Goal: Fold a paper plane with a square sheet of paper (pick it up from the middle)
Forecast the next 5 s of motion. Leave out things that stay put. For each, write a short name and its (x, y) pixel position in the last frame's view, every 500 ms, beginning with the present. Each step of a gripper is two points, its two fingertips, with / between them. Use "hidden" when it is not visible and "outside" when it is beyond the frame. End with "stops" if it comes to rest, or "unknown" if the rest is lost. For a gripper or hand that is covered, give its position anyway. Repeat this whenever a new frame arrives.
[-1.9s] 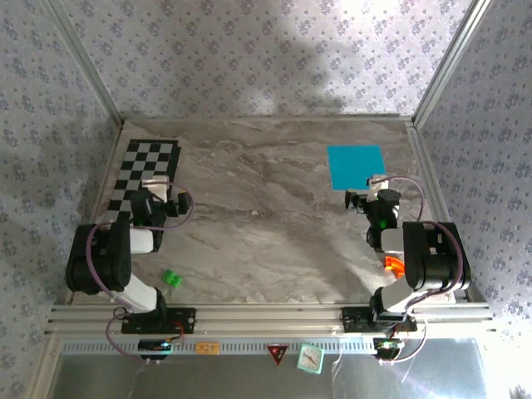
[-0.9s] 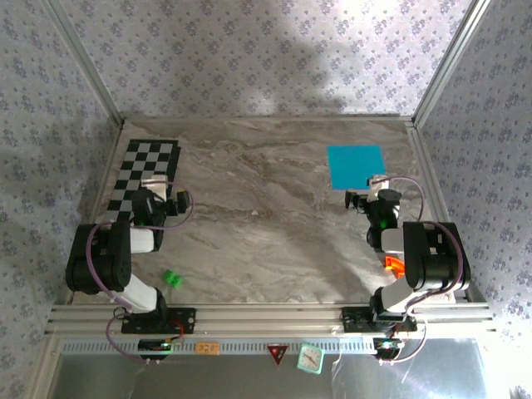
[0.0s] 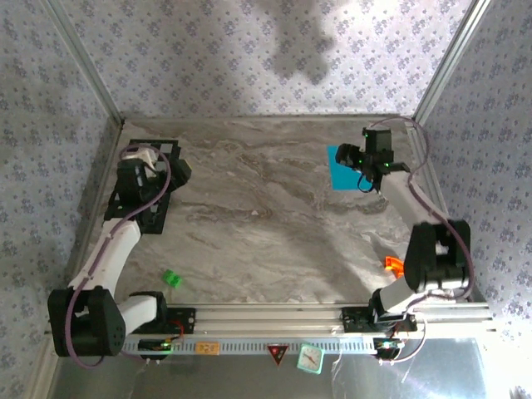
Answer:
blue square paper sheet: (357, 167) (357, 167) (328, 184) (304, 197) (303, 198) (296, 200) (284, 204) (272, 209) (270, 209) stops
robot's left gripper: (161, 178)/(184, 165) (200, 190)/(222, 179) (212, 188)/(233, 177) (219, 189)/(240, 177) (241, 191)/(264, 182) (244, 192)/(267, 183) (247, 194)/(274, 194) (258, 195)/(283, 202) (260, 202)/(282, 210) (260, 203)/(281, 210) (259, 202)/(273, 206)
robot's right gripper: (343, 153)/(362, 159) (348, 162)/(359, 169) (342, 171)/(353, 179) (294, 195)/(304, 204) (320, 179)/(331, 185) (303, 191)/(314, 198) (310, 179)/(322, 192) (325, 181)/(346, 196) stops

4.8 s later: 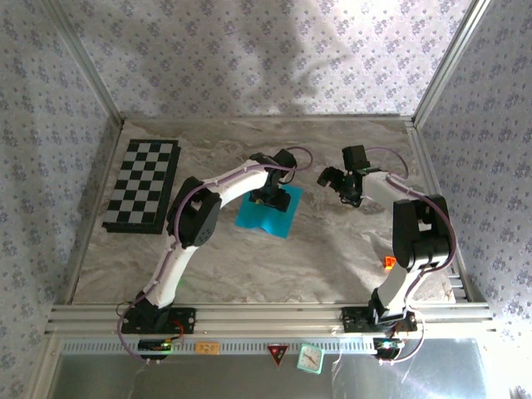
blue square paper sheet: (269, 209) (266, 207) (263, 205) (260, 204) stops
robot's left gripper: (259, 203)/(278, 209) (254, 191)/(262, 191) (262, 190)/(268, 188) (251, 202)/(257, 199) (250, 204)/(256, 201) (239, 208)/(253, 201) (241, 201)/(260, 197) (242, 212)/(254, 210) (241, 212)/(250, 210) stops
robot's right gripper: (325, 183)/(347, 198) (321, 179)/(343, 194) (307, 178)/(321, 189) (278, 198)/(281, 200) (268, 200)/(268, 201) (267, 202)/(268, 202) (268, 202)/(270, 202) (271, 200)/(274, 201) (299, 191)/(303, 194) (279, 197)/(282, 199) (265, 202)/(267, 203)

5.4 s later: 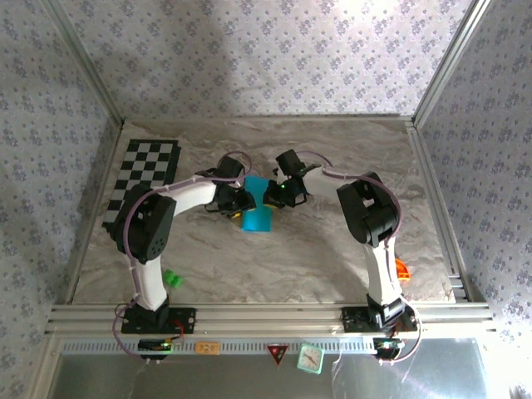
blue square paper sheet: (257, 204) (258, 204) (259, 204) (259, 204) (259, 204) (259, 204) (259, 204) (262, 204) (266, 206) stops
robot's left gripper: (240, 213)/(251, 208) (242, 208)/(254, 204) (242, 209)/(253, 207) (242, 210)/(254, 208) (242, 210)/(254, 209) (242, 210)/(254, 209) (242, 210)/(254, 209) (242, 210)/(254, 208) (243, 190)/(254, 187) (266, 205)/(267, 205) (267, 206)/(267, 206)
robot's right gripper: (266, 204)/(267, 205) (266, 204)/(268, 204) (275, 195)/(279, 197) (299, 192)/(303, 195) (295, 193)/(300, 196) (289, 194)/(293, 197) (267, 199)/(269, 200) (268, 203)/(268, 203) (275, 209)/(275, 209) stops

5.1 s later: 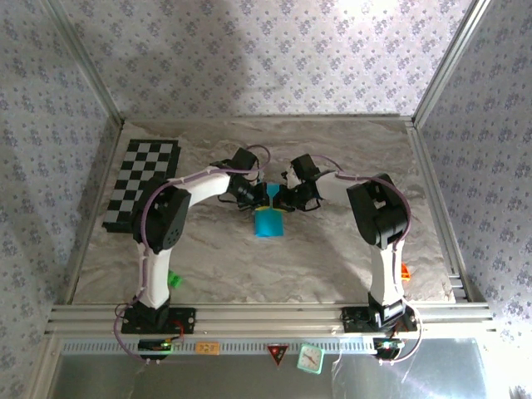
robot's left gripper: (267, 207)/(267, 207) (262, 211)/(262, 211) (244, 207)/(244, 207) (259, 205)/(260, 205) (244, 200)/(244, 200) (264, 198)/(264, 198) (247, 192)/(247, 192) (265, 192)/(265, 192) (248, 182)/(248, 182) (251, 186)/(251, 186) (262, 197)/(262, 197)

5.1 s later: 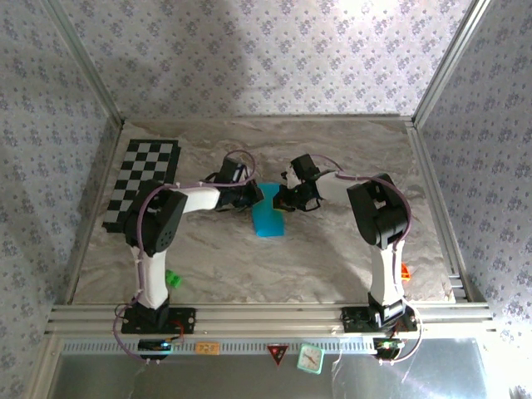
robot's left gripper: (261, 198)/(262, 198) (248, 194)/(248, 194) (266, 202)/(267, 202) (263, 209)/(264, 209) (259, 214)/(259, 214) (253, 215)/(253, 215) (257, 224)/(258, 223) (250, 226)/(251, 226) (258, 228)/(258, 228) (241, 230)/(242, 230) (250, 200)/(252, 199)

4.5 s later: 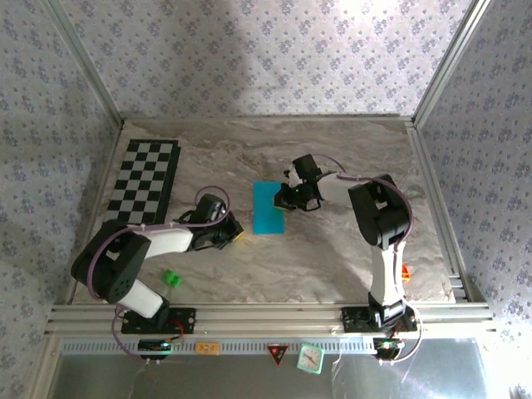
robot's left gripper: (241, 231)/(242, 230) (250, 200)/(251, 199) (259, 202)/(261, 201) (264, 198)/(266, 197) stops
robot's right gripper: (278, 208)/(278, 208) (277, 206)/(278, 206) (286, 212)/(290, 214) (290, 215)/(296, 219) (289, 226)/(295, 230) (288, 230)/(294, 233) (290, 231)/(295, 234) (288, 228)/(291, 230) (289, 227)/(290, 228) (282, 224)/(282, 225) (269, 215)/(269, 215)

